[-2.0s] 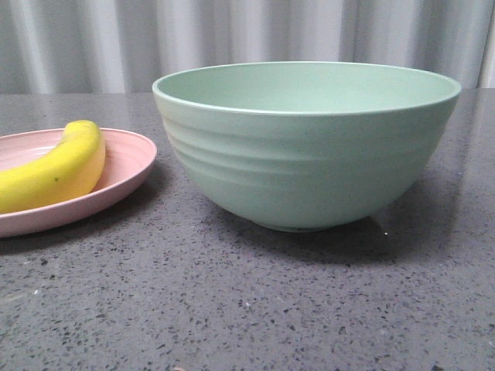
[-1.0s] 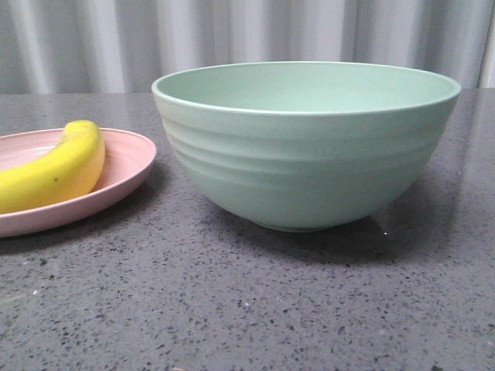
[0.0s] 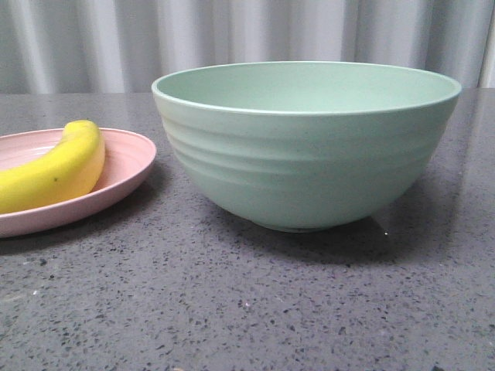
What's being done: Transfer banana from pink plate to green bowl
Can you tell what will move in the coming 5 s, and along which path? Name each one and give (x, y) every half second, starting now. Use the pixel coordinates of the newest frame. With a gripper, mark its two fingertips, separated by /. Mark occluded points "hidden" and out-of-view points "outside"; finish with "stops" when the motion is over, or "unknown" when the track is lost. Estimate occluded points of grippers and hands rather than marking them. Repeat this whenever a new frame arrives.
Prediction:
yellow banana: (53, 173) (53, 173) (53, 173) (53, 173) (53, 173) (53, 173) (53, 173) (53, 171) (51, 163) (48, 145) (90, 91)
left black gripper: outside outside outside outside outside outside (58, 158)/(23, 151) (62, 172)/(31, 159) (67, 178)/(39, 160) (67, 154)/(40, 139) (127, 90)/(97, 80)

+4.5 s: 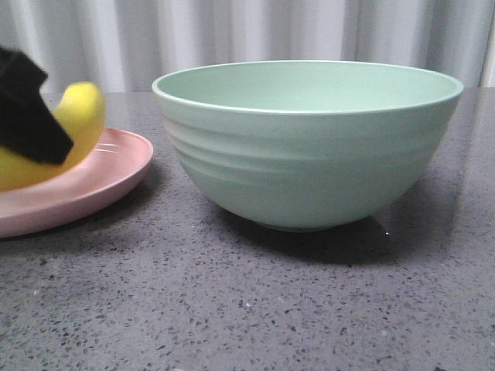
yellow banana: (48, 145) (90, 91) (125, 49) (128, 51) (167, 51) (228, 48) (289, 45) (309, 62) (302, 91) (293, 102) (291, 104)
left black gripper: (67, 154)/(40, 139) (127, 90)/(97, 80) (176, 40)/(144, 33) (181, 44)/(148, 37) outside outside outside outside outside outside outside
right black gripper: outside outside outside (217, 9)/(244, 26) outside outside outside outside (287, 20)/(341, 37) outside outside

